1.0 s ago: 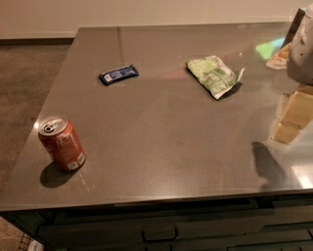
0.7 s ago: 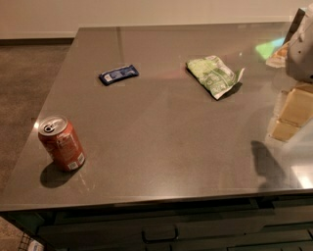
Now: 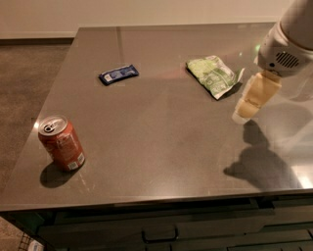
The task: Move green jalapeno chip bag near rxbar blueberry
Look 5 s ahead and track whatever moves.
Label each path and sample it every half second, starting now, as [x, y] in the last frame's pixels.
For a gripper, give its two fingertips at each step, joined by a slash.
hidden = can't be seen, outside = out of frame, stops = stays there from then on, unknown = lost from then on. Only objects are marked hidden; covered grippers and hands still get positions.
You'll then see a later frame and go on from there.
green jalapeno chip bag: [214, 76] [214, 76] [214, 76] [214, 76] [214, 76] [214, 76] [213, 76] [209, 75] [201, 72] [184, 67] [168, 64]
robot gripper with tan fingers: [238, 120]/[256, 62] [226, 102]/[245, 68] [221, 89]/[238, 70] [218, 86]/[236, 70] [214, 85]/[234, 71] [210, 84]/[231, 73] [213, 84]/[226, 75] [214, 80]/[220, 75] [209, 71]/[215, 67] [192, 64]/[198, 61] [176, 60]/[181, 57]

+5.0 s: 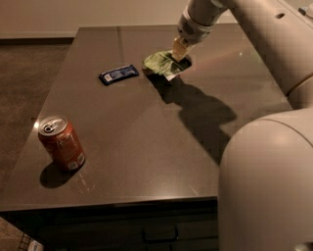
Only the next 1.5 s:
green jalapeno chip bag: [168, 64] [154, 64] [146, 72] [143, 79]
robot gripper with tan fingers: [176, 60]/[181, 57] [162, 61]/[168, 57] [151, 64]/[160, 58] [145, 68]/[156, 59]

